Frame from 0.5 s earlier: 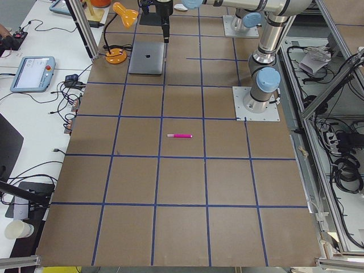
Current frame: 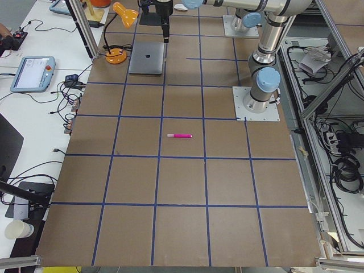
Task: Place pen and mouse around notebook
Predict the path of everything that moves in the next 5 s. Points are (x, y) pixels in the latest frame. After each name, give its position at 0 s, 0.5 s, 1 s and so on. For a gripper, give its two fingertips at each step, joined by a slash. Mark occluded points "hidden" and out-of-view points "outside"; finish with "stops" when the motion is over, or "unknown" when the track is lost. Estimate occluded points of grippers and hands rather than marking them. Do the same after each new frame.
pink pen: (180, 136) (180, 136) (180, 136) (180, 136) (180, 136) (180, 136) (180, 135) (180, 135) (174, 111) (168, 85) (164, 62)
right gripper: (167, 43)/(167, 39) (169, 65)/(168, 61) (171, 89)/(169, 85) (169, 131)/(169, 127) (174, 138)/(175, 133) (176, 140)/(177, 135) (176, 139)/(177, 135) (176, 138)/(177, 135) (172, 114)/(172, 111) (168, 87)/(166, 85) (166, 63)/(163, 62)
left gripper: outside outside outside outside (180, 6)/(180, 2) (180, 7)/(180, 3) (180, 8)/(180, 4) (180, 9)/(180, 5) (171, 11)/(171, 7) (160, 12)/(160, 8) (152, 14)/(152, 10)

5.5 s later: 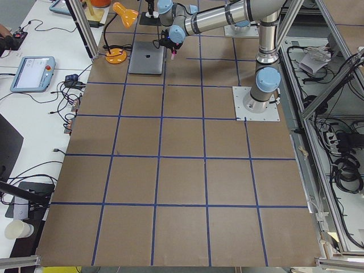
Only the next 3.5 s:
pink pen: (173, 52) (180, 54) (184, 56) stops
right gripper: (175, 53)/(172, 53) (181, 55)/(178, 55) (186, 57)/(182, 57) (188, 54)/(184, 54) (189, 48)/(184, 47) (184, 42)/(185, 39) (180, 42)/(181, 38) (175, 43)/(176, 39)

